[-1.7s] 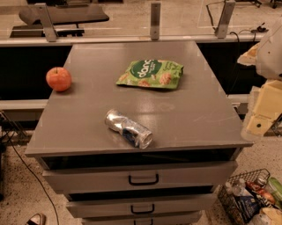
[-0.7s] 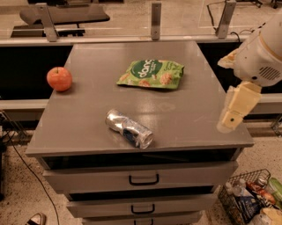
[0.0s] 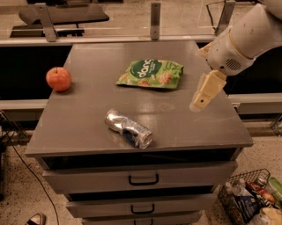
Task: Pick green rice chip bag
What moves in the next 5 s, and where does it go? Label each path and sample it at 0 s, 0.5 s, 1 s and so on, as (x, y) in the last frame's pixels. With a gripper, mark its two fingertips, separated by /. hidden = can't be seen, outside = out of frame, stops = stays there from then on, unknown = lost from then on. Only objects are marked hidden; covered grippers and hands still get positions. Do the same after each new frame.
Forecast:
green rice chip bag: (151, 74) (151, 74) (151, 74) (151, 74) (151, 74) (145, 67) (143, 67) stops
robot gripper: (194, 109)/(198, 53) (187, 105)/(195, 51) (178, 98)/(190, 49) (171, 89)/(186, 48) (168, 84)/(183, 51) (168, 74)/(173, 62) (171, 68)/(173, 63) (172, 64)/(173, 61) (172, 59)/(173, 56) (176, 49)/(177, 46) (178, 43)/(179, 40)

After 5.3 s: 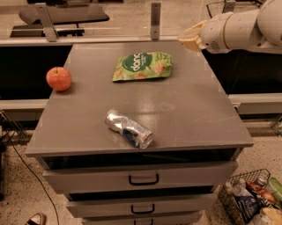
green rice chip bag: (142, 67) (142, 67) (142, 67) (142, 67) (142, 67) (143, 66) (143, 65) (146, 62) (146, 60) (149, 52) (153, 42)
robot gripper: (178, 40)/(179, 37) (167, 49)/(171, 41) (156, 63)/(174, 35) (150, 74)/(177, 32) (150, 78)/(172, 39) (150, 76)/(167, 45) (150, 74)/(163, 51) (153, 68)/(163, 51) (153, 64)/(163, 47) (157, 54)/(166, 38) (161, 44)/(171, 28)

